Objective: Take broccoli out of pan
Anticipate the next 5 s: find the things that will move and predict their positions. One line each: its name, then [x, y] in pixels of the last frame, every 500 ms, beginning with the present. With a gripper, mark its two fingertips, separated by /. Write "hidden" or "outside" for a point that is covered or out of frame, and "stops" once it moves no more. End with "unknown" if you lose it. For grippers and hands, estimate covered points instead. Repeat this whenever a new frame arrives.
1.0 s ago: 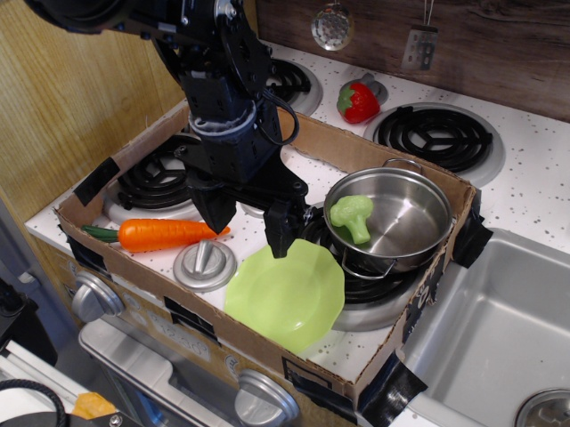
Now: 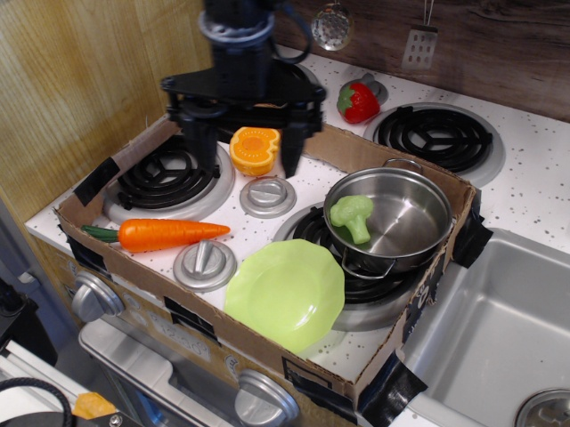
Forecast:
green toy broccoli: [353, 216] [353, 216] [353, 216] [353, 216] [353, 216] [362, 215] [380, 211] [366, 203] [349, 174] [297, 160] [245, 145]
steel pan: [388, 220] [388, 220] [388, 220] [388, 220] [388, 220] [388, 220] [387, 222] [383, 219] [377, 217] stops
black robot gripper: [207, 173]/[289, 177] [273, 180]/[350, 168] [291, 196]/[362, 188] [298, 205]/[370, 201] [320, 213]/[390, 208] [342, 229]/[417, 227] [348, 243]/[424, 244] [336, 228]/[394, 227] [318, 197]/[376, 199] [267, 181]/[322, 183] [216, 166]/[269, 167]

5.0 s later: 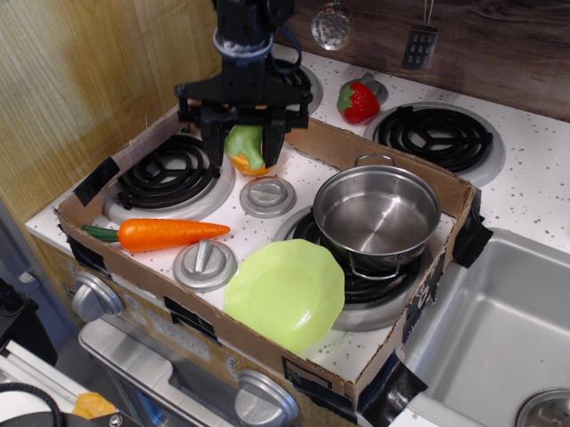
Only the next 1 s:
green toy broccoli: [245, 145] [262, 182] [270, 219]
black robot gripper: [216, 166]/[269, 167] [234, 201]/[288, 200] [242, 235]/[299, 232]

